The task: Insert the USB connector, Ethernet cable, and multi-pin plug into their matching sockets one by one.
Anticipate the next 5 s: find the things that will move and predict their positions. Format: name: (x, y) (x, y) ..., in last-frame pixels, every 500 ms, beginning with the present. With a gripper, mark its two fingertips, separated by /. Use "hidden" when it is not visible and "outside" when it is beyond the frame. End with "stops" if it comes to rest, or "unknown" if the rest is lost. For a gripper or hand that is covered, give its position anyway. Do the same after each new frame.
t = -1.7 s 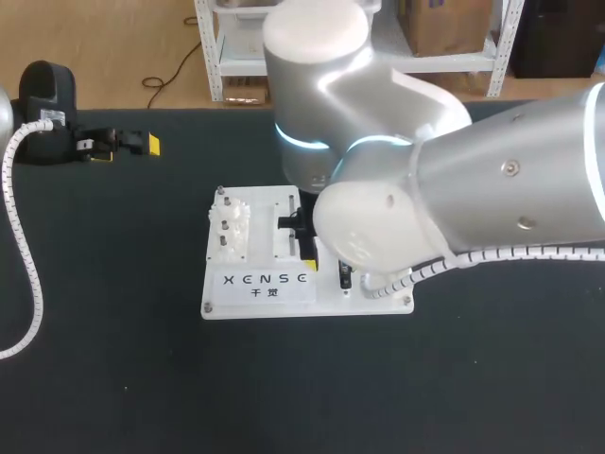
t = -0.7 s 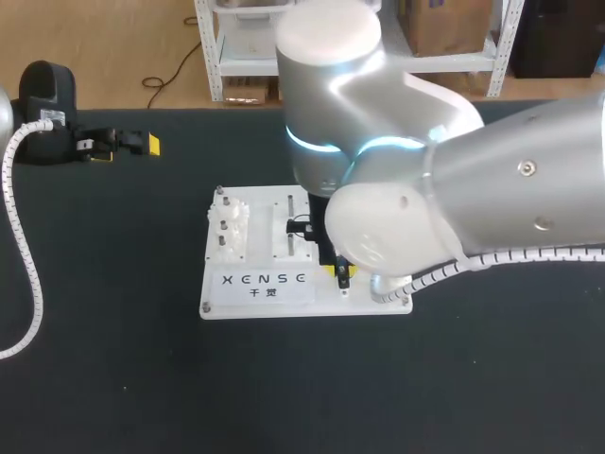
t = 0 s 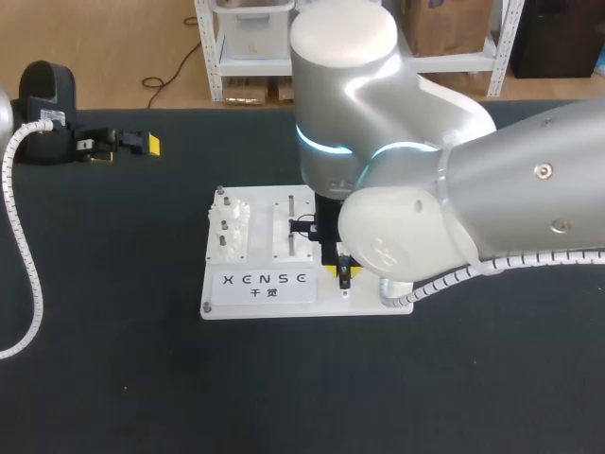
black USB connector: (344, 273) (344, 270) (344, 267) (348, 255) (361, 245) (377, 245) (387, 243) (392, 243) (396, 243) (399, 242) (405, 245)
robot's right gripper: (341, 274)/(352, 275) (342, 273)/(353, 273) (341, 267)/(353, 268) (344, 254)/(355, 255) (356, 243)/(368, 244) (373, 245)/(384, 246) (385, 243)/(396, 243) (389, 243)/(401, 244) (389, 243)/(401, 244) (390, 243)/(402, 244) (400, 245)/(412, 246)

